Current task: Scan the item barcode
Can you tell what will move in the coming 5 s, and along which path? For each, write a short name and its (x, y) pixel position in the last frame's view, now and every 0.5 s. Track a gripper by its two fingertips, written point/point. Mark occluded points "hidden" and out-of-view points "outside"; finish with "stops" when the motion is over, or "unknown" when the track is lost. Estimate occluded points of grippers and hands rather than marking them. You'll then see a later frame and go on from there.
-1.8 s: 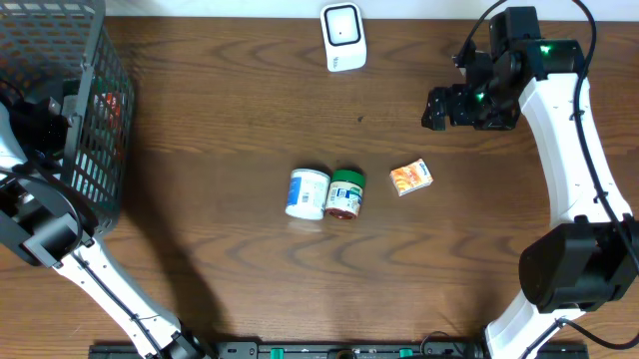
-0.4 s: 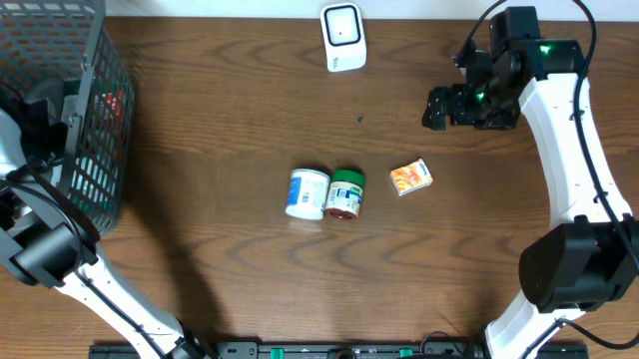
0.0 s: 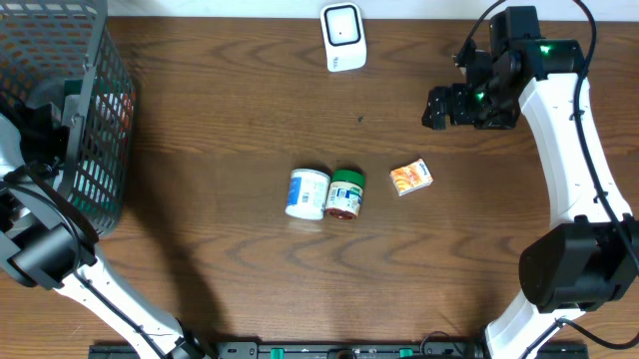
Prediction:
dark green 3M package: (84, 143) (85, 141) (86, 140) (86, 139) (38, 100) (69, 94) (147, 117) (224, 139) (244, 150) (255, 160) (259, 164)
mint green wipes pack: (94, 175) (96, 173) (98, 170) (98, 167) (47, 121) (77, 116) (156, 141) (234, 165) (255, 176) (267, 185) (272, 188)
slim red sachet: (122, 118) (125, 118) (130, 118) (135, 118) (130, 115) stops
robot's left gripper: (62, 172)/(102, 156) (71, 172)/(104, 156) (97, 164)/(107, 158) (102, 159)/(105, 156) (35, 125)/(38, 121) outside (160, 117)/(164, 114) (230, 159)/(235, 158) (215, 170)/(250, 159) (151, 73)/(201, 61) outside/(30, 55)
robot's right gripper: (425, 121)/(472, 122) (425, 120)/(471, 121) (425, 118)/(471, 119) (424, 115)/(469, 117) (423, 116)/(469, 119) (426, 112)/(471, 116) (441, 106)/(484, 115) stops

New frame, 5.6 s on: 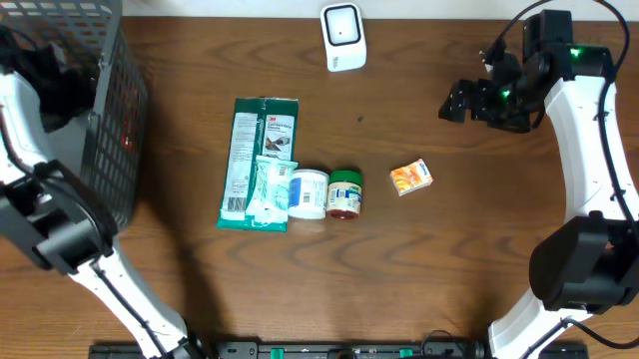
robot's left gripper: (74, 115)/(111, 95) (101, 123)/(131, 109) (88, 134)/(94, 131) (74, 102)/(105, 83) (111, 120)/(138, 108) (70, 139)/(95, 125) (92, 109)/(123, 89) (110, 116)/(134, 105) (67, 149)/(98, 130) (91, 138)/(126, 118) (111, 138)/(147, 124)

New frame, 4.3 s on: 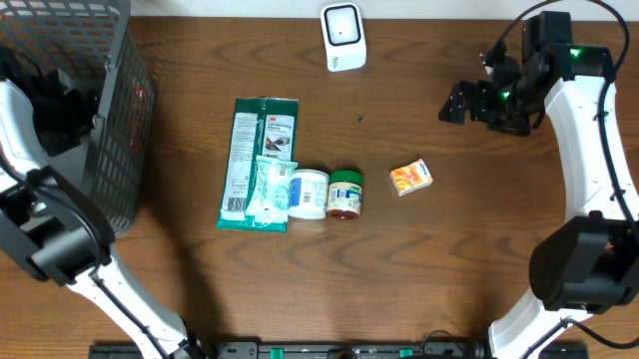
slim red sachet: (136, 118) (136, 121) (126, 125) (107, 128) (107, 128) (98, 121) (92, 87) (221, 62) (309, 58) (342, 67) (341, 66)
robot's left gripper: (82, 141)/(118, 118) (111, 146)/(144, 129) (90, 141)/(130, 124) (79, 153)/(114, 132) (73, 146)/(108, 123) (96, 152)/(106, 146) (29, 76)/(32, 74) (196, 65)/(198, 65) (315, 87)/(315, 86) (335, 96)/(335, 96) (334, 95)/(335, 95)
robot's right gripper: (442, 115)/(485, 125) (442, 116)/(485, 127) (442, 116)/(485, 127) (442, 116)/(485, 127) (442, 113)/(485, 125) (442, 113)/(485, 124) (443, 112)/(484, 123) (430, 88)/(447, 99) (415, 84)/(409, 77) (347, 100)/(337, 72) (327, 71)/(327, 69)

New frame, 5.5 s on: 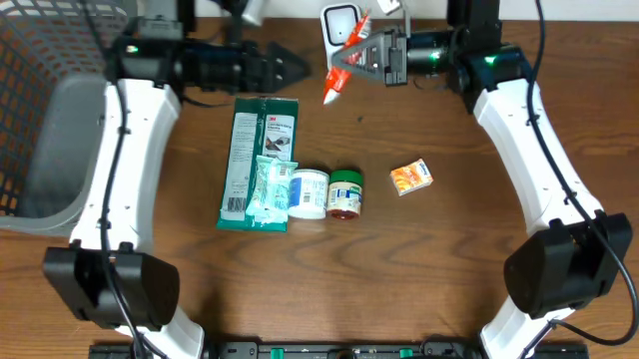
slim red sachet: (345, 58) (406, 124) (413, 175) (402, 177) stops
jar with green lid: (344, 194) (344, 194) (344, 194) (344, 194) (344, 194) (344, 194) (344, 194) (344, 195) (344, 195) (350, 217) (362, 268)
robot's left gripper: (275, 68)/(299, 66) (199, 96)/(234, 86) (185, 101)/(223, 92) (185, 106)/(223, 96) (185, 105)/(222, 96) (177, 135)/(219, 126) (189, 145)/(229, 135) (190, 137)/(229, 127) stops
robot's right gripper: (339, 62)/(339, 62) (419, 136)/(419, 136) (377, 181)/(409, 174) (374, 187)/(420, 177) (396, 158)/(445, 154) (467, 123)/(513, 136) (425, 130)/(464, 145) (344, 166)/(388, 170) (332, 161)/(377, 169) (340, 176)/(363, 180) (348, 159)/(393, 167)

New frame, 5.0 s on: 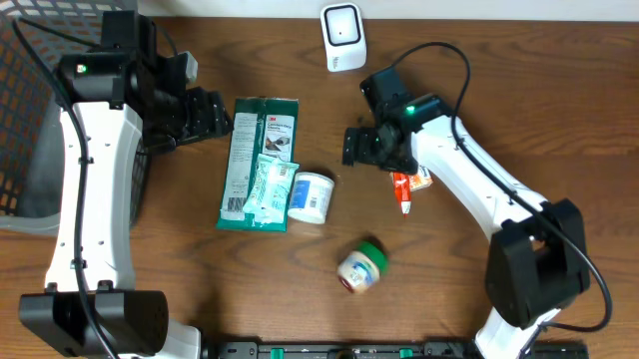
jar with green lid: (362, 266) (354, 288) (341, 300) (330, 298) (321, 298) (314, 303) (314, 311) (319, 312) stops
robot's right gripper: (347, 158)/(391, 165) (352, 168)/(398, 169) (360, 169)/(406, 166) (325, 216)/(369, 201) (307, 292)/(341, 260) (306, 307)/(333, 267) (301, 304)/(326, 262) (305, 306)/(330, 264) (302, 299)/(317, 251) (294, 311)/(313, 265) (299, 308)/(340, 281)

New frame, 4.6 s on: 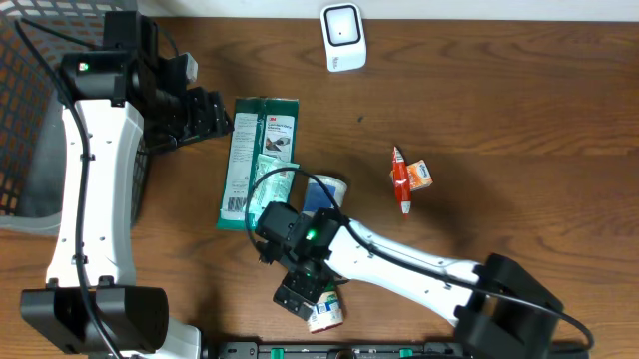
jar with green lid: (323, 307) (321, 307) (324, 305) (331, 302) (344, 278) (369, 221) hidden hidden (380, 198) stops
robot's left gripper: (191, 138)/(230, 128) (191, 139)/(230, 128) (191, 142)/(230, 131) (190, 143)/(229, 132) (190, 143)/(229, 132) (190, 137)/(229, 126) (190, 132)/(229, 122) (190, 129)/(229, 119) (190, 129)/(229, 119) (149, 124)/(191, 109) (126, 114)/(168, 99)
robot's right gripper: (292, 311)/(319, 270) (295, 304)/(339, 281) (293, 298)/(340, 283) (303, 300)/(339, 289) (315, 273)/(341, 265) (355, 199)/(384, 195) (359, 169)/(386, 167) (348, 183)/(393, 174) (376, 142)/(426, 137) (388, 170)/(441, 164) (367, 185)/(415, 176)

